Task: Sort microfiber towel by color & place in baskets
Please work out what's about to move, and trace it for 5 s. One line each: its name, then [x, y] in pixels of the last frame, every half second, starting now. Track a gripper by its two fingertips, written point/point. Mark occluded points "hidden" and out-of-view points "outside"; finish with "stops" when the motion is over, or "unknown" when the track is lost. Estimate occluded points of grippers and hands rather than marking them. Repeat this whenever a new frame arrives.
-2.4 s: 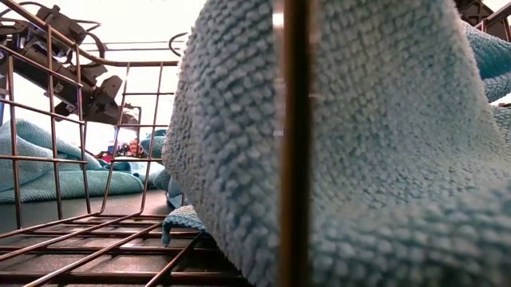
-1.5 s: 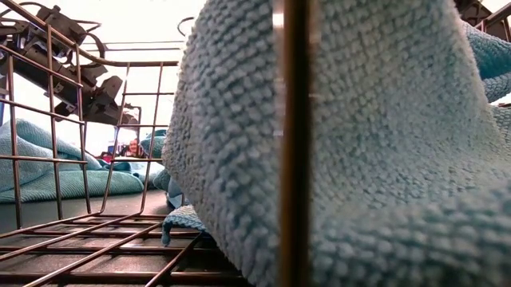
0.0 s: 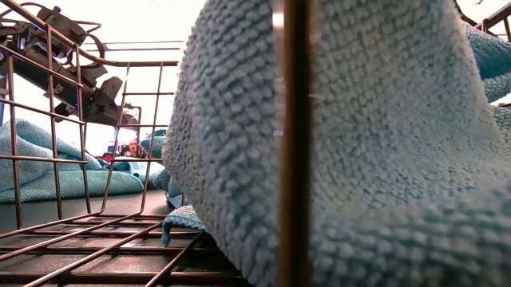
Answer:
left gripper: [140, 122]/[135, 127] [140, 123]/[135, 128] [140, 123]/[136, 129] [140, 124]/[136, 129] [140, 124]/[136, 129] [140, 124]/[136, 129] [140, 124]/[136, 129] [140, 124]/[136, 129] [140, 124]/[136, 129] [140, 123]/[124, 135] [140, 123]/[120, 138]

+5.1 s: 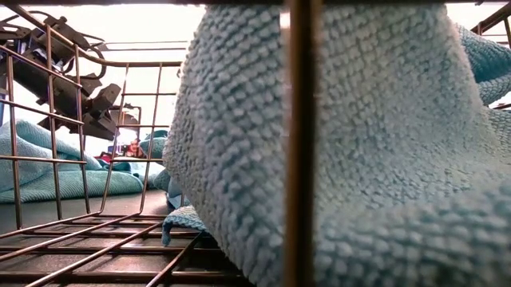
white microfiber towel: hidden hidden [450, 20] [471, 20] hidden hidden [493, 57] [505, 116] stops
left gripper: [140, 123]/[120, 138] [140, 123]/[120, 138] [140, 123]/[120, 137] [140, 122]/[122, 135] [140, 122]/[124, 134] [140, 122]/[128, 132] [140, 122]/[134, 128] stops

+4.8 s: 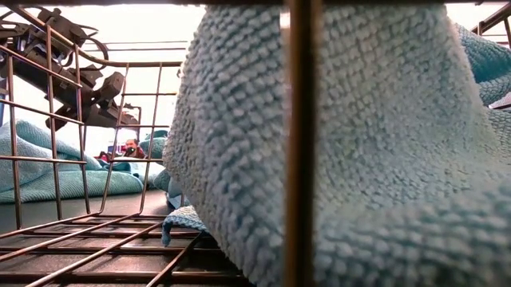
left gripper: [140, 122]/[134, 128] [140, 122]/[134, 128] [140, 122]/[134, 128] [140, 122]/[134, 128] [140, 123]/[134, 130] [140, 123]/[124, 136] [140, 123]/[123, 140] [140, 123]/[124, 147] [139, 122]/[129, 147] [139, 122]/[134, 140] [139, 122]/[136, 139]

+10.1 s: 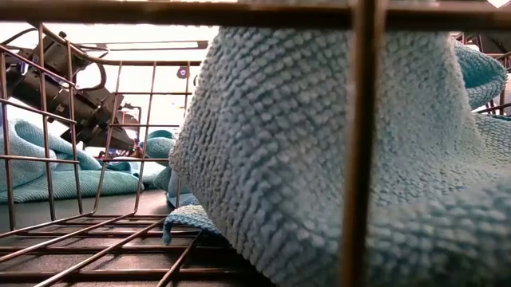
teal microfiber towel: hidden hidden hidden hidden hidden [244, 44] [200, 44] hidden hidden hidden [152, 44]

